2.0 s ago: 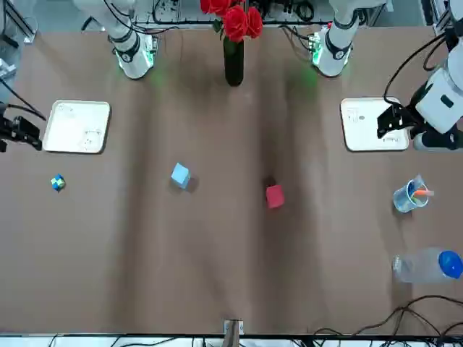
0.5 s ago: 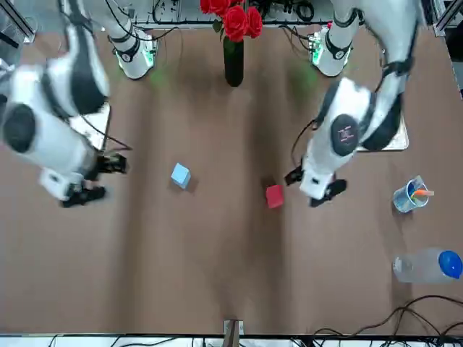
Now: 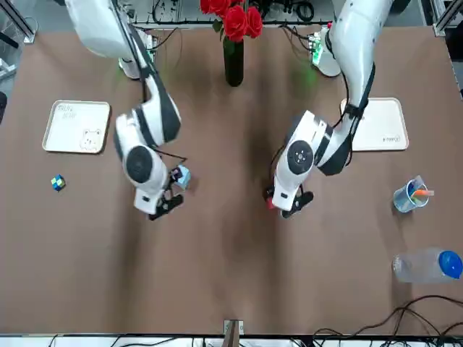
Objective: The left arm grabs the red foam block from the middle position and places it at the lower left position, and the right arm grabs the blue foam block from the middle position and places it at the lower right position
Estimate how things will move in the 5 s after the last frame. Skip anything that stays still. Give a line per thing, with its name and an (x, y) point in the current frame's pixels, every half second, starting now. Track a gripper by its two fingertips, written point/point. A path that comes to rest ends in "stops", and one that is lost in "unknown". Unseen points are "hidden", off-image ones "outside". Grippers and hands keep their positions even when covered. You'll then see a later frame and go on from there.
red foam block: (275, 196) (275, 196) hidden hidden hidden (376, 145) (389, 131) (392, 125) stops
blue foam block: (181, 176) (181, 176) (181, 176) (181, 176) (181, 176) (181, 176) (181, 176) (181, 176) (181, 178) (173, 181) (155, 187)
left gripper: (182, 178)/(178, 169) (187, 188)/(176, 174) (182, 191)/(169, 176) (176, 193)/(162, 177) (174, 195)/(158, 179) (174, 197)/(158, 181) (186, 190)/(169, 175) (190, 186)/(173, 173) (190, 183)/(173, 173) (183, 183)/(167, 175) (165, 188)/(152, 179)
right gripper: (272, 205)/(265, 192) (268, 207)/(265, 192) (270, 204)/(266, 190) (284, 200)/(280, 187) (321, 182)/(316, 169) (372, 154)/(367, 142) (383, 140)/(381, 126) (386, 134)/(386, 120) (384, 133)/(385, 120) (385, 133)/(387, 120) (392, 134)/(392, 121)

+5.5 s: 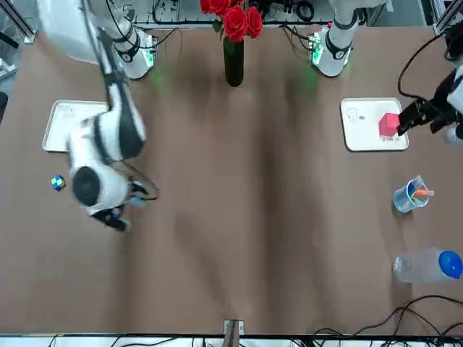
blue foam block: (137, 194) (56, 186) (14, 171) (30, 153) (40, 146) (50, 139) (61, 132) stops
left gripper: (148, 194)/(137, 184) (67, 183)/(61, 176) (23, 165)/(19, 160) (38, 148)/(34, 144) (46, 143)/(45, 137) (53, 139)/(56, 129) (61, 134)/(67, 122) (51, 128)/(56, 122) (22, 148)/(20, 140) (29, 163)/(29, 157) (45, 155)/(46, 149)
right gripper: (399, 134)/(397, 121) (390, 132)/(389, 119) (391, 127)/(390, 115) (392, 125)/(391, 114) (392, 126)/(391, 114) (391, 126)/(390, 114) (391, 127)/(389, 115) (389, 126)/(389, 114) (389, 125)/(389, 114) (384, 120)/(383, 111) (384, 121)/(383, 112)

